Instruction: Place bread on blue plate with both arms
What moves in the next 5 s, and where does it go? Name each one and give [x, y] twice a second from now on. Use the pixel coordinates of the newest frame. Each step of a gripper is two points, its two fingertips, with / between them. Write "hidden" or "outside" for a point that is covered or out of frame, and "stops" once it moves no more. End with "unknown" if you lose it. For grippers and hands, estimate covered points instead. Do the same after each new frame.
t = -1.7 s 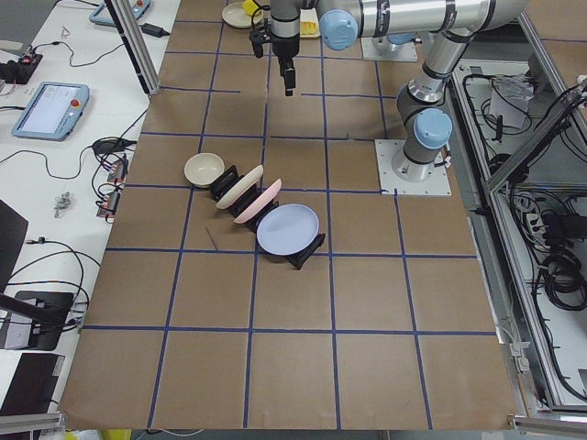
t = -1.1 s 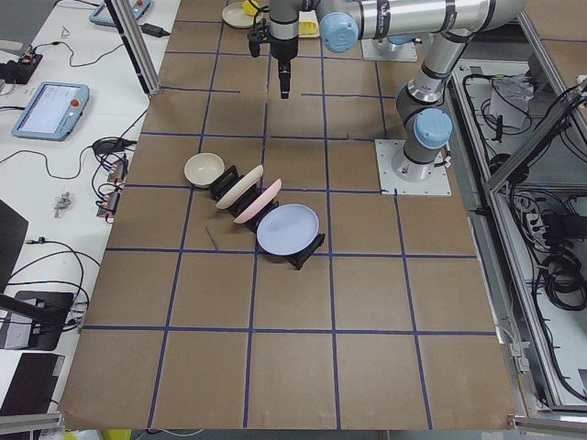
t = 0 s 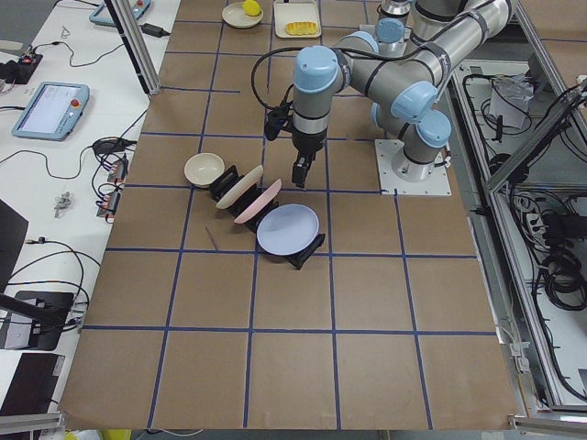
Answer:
blue plate: [288, 229] [288, 229] [288, 229] [288, 229] [288, 229] [288, 229] [288, 229] [288, 229] [289, 229] [292, 223] [300, 175]
yellow bread: [302, 28] [302, 28] [302, 28] [301, 27] [298, 17] [295, 8] [291, 1] [284, 2] [279, 4] [278, 8] [277, 9]
robot's left gripper: [300, 186]/[310, 161] [295, 182]/[308, 158] [292, 183]/[309, 161] [287, 212]/[304, 187] [265, 240]/[282, 214] [253, 250]/[269, 226] [258, 255]/[272, 231] [263, 258]/[273, 240] [269, 250]/[269, 249] [277, 250]/[277, 249] [295, 226]/[295, 224]
robot's right gripper: [287, 4]/outside [298, 20]/[296, 8] [302, 26]/[300, 16] [302, 33]/[300, 22] [303, 35]/[302, 27] [301, 27]/[300, 25] outside outside [280, 13]/[280, 11] stops

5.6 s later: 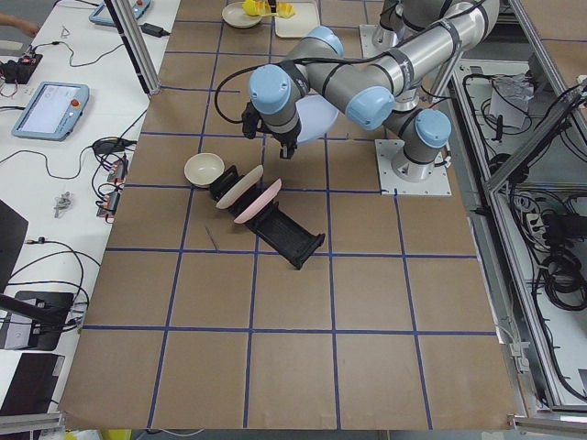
blue plate: [309, 119] [295, 97] [282, 75] [277, 76] [277, 85] [276, 95] stops
yellow bread: [275, 9] [273, 9] [271, 8] [271, 16] [272, 26] [272, 37] [273, 60] [277, 75] [280, 82] [281, 85] [283, 88]
robot's left gripper: [295, 149]/[295, 148] [284, 112]/[284, 111] [276, 94]/[276, 94] [278, 88]/[278, 87] [276, 94]/[274, 85] [276, 98]/[272, 79] [272, 96]/[271, 78] [268, 94]/[269, 75] stops
robot's right gripper: [275, 14]/[275, 12] [272, 15]/[272, 13] [271, 14]/[271, 12] [272, 15]/[272, 14] [273, 23]/[273, 21] [271, 39]/[271, 38] [272, 66]/[273, 64] [277, 80]/[277, 79] [279, 87]/[279, 81] [277, 87]/[278, 72] [272, 75]/[273, 61]

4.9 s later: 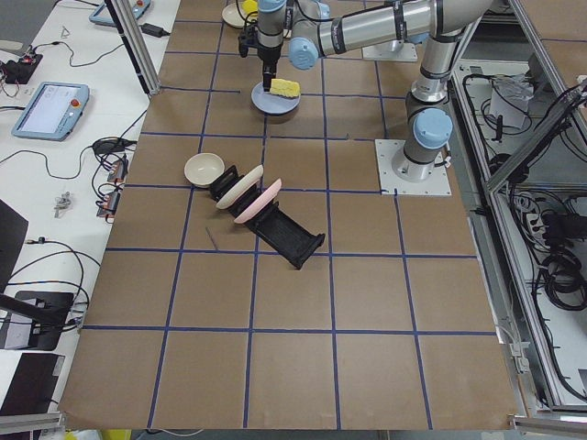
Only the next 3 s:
robot's left gripper: [267, 91]/[269, 73] [265, 92]/[266, 73] [263, 94]/[265, 75] [265, 92]/[267, 73] [266, 90]/[268, 71] [269, 89]/[271, 70] [277, 83]/[279, 65]
robot's right gripper: [273, 79]/[274, 65] [261, 47]/[264, 33] outside outside outside outside outside

